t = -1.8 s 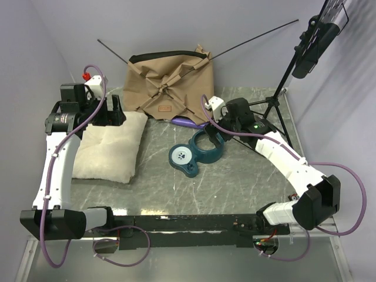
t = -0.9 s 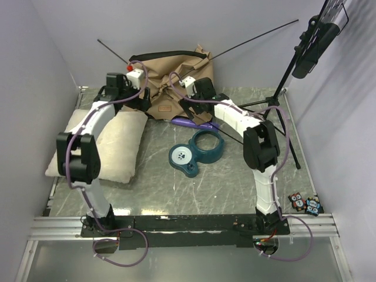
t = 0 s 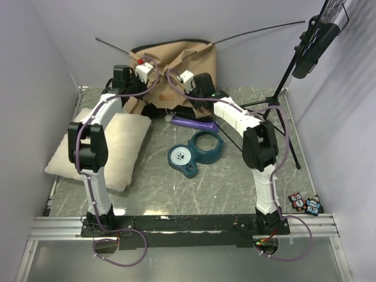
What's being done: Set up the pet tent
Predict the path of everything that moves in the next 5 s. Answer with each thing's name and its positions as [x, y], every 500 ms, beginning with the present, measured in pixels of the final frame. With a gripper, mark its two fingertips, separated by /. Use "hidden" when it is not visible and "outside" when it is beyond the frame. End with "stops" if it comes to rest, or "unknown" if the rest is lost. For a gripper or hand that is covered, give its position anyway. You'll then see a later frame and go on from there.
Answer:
tan fabric pet tent with black poles: [173, 79] [165, 46] [145, 104] [151, 116] [155, 113] [156, 112] [164, 112] [170, 112] [175, 110] [182, 108] [185, 108]
robot's left gripper: [147, 91]/[147, 91] [133, 61]/[133, 61] [118, 117]/[120, 119] [95, 134]/[110, 143] [89, 135]/[99, 142] [101, 129]/[103, 130] [91, 137]/[91, 137] [98, 133]/[98, 133] [109, 136]/[109, 136] [122, 136]/[122, 136] [125, 135]/[125, 135]
robot's right gripper: [193, 102]/[193, 102] [186, 81]/[186, 81] [173, 129]/[173, 129] [185, 136]/[185, 136] [190, 131]/[190, 131] [190, 131]/[190, 131] [198, 130]/[198, 130] [200, 134]/[214, 122] [156, 131]/[157, 107] [133, 140]/[130, 123] [129, 133]/[127, 124]

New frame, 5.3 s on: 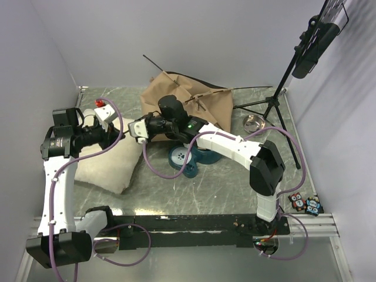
tan fabric pet tent with black poles: [186, 109] [187, 110] [189, 109] [191, 106] [192, 105] [188, 107] [180, 112] [172, 126] [171, 128] [171, 130] [170, 131]
teal pet bowl holder: [196, 153] [196, 153] [196, 153] [196, 153] [196, 153] [194, 154] [192, 155] [187, 159] stops
robot's left gripper: [125, 135]/[125, 135] [123, 129]/[129, 136] [96, 116]/[114, 123] [137, 131]/[147, 142] [152, 120]/[162, 129] [159, 117]/[159, 117] [141, 124]/[141, 124] [122, 151]/[122, 151] [101, 152]/[108, 159] [114, 159]/[116, 163] [107, 154]/[114, 162]
robot's right gripper: [129, 132]/[128, 126] [129, 129]/[129, 129] [138, 106]/[138, 106] [145, 82]/[145, 82] [148, 80]/[148, 80] [152, 82]/[152, 82] [162, 117]/[162, 117] [142, 137]/[142, 137] [137, 142]/[137, 142] [138, 146]/[138, 146] [138, 146]/[138, 146]

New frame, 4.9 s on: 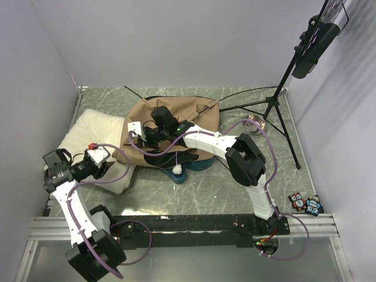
tan fabric pet tent with black poles: [170, 131] [170, 131] [170, 131] [171, 131] [172, 131] [172, 133] [173, 135] [173, 135] [175, 137] stops
teal pet bowl holder: [186, 160] [186, 160] [186, 160] [187, 160] [188, 162] [189, 163] [189, 163] [189, 164] [190, 167] stops
robot's left gripper: [109, 155]/[114, 162] [120, 151]/[124, 156] [113, 153]/[121, 160] [119, 157]/[119, 157] [116, 149]/[116, 149] [101, 146]/[107, 155] [113, 165]/[117, 171] [116, 165]/[118, 167] [118, 162]/[118, 162] [118, 161]/[120, 165] [118, 159]/[119, 161]
robot's right gripper: [138, 146]/[138, 146] [138, 146]/[138, 146] [138, 146]/[138, 146] [139, 146]/[139, 146] [142, 145]/[142, 145] [144, 152]/[144, 152] [144, 155]/[144, 155] stops

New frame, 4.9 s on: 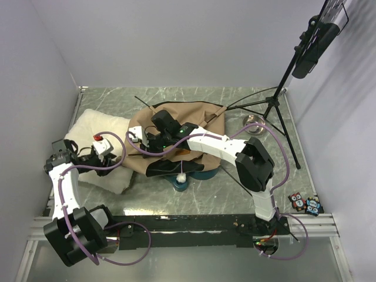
teal pet bowl holder: [190, 167] [191, 170] [190, 172] [188, 172] [186, 172] stops
robot's left gripper: [116, 157]/[120, 163] [118, 160]/[118, 160] [115, 158]/[115, 158] [108, 150]/[108, 150] [105, 146]/[105, 146] [104, 145]/[104, 145] [103, 144]/[103, 144] [104, 144]/[104, 144] [105, 147]/[105, 147] stops
robot's right gripper: [144, 157]/[144, 157] [142, 158]/[142, 158] [141, 159]/[141, 159] [130, 151]/[130, 151] [130, 154]/[130, 154] [127, 151]/[127, 151] stops

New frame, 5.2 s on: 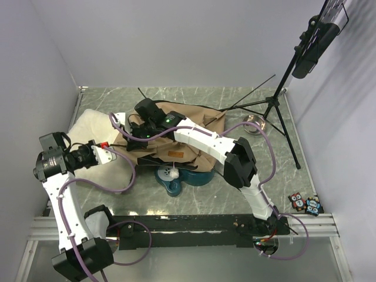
robot's left gripper: [106, 148]/[106, 148] [106, 147]/[106, 147] [107, 147]/[107, 147] [108, 145]/[108, 145] [109, 145]/[109, 145] [109, 146]/[109, 146] [110, 148]/[110, 148] [112, 150]/[113, 153] [114, 150]/[115, 152] [116, 153]/[116, 153] [118, 154]/[118, 154]
robot's right gripper: [128, 150]/[128, 150] [129, 149]/[129, 149] [128, 151]/[128, 151] [128, 149]/[128, 149] [126, 148]/[126, 148] [126, 150]/[126, 150] [127, 153]/[127, 153] [126, 154]/[126, 154] [126, 154]/[126, 154] [128, 155]/[128, 154] [138, 155]/[138, 155]

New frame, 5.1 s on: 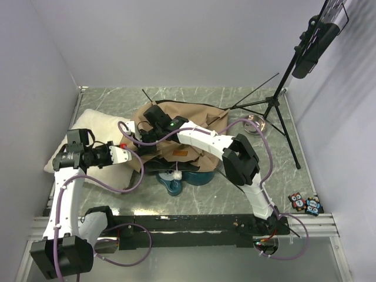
robot's left gripper: [118, 153]/[118, 153] [125, 152]/[125, 153] [116, 148]/[118, 154] [117, 148]/[119, 153] [119, 150]/[120, 152] [120, 150]/[121, 152] [125, 149]/[125, 149] [123, 148]/[125, 154] [119, 148]/[121, 153] [125, 151]/[126, 153] [122, 155]/[122, 155]

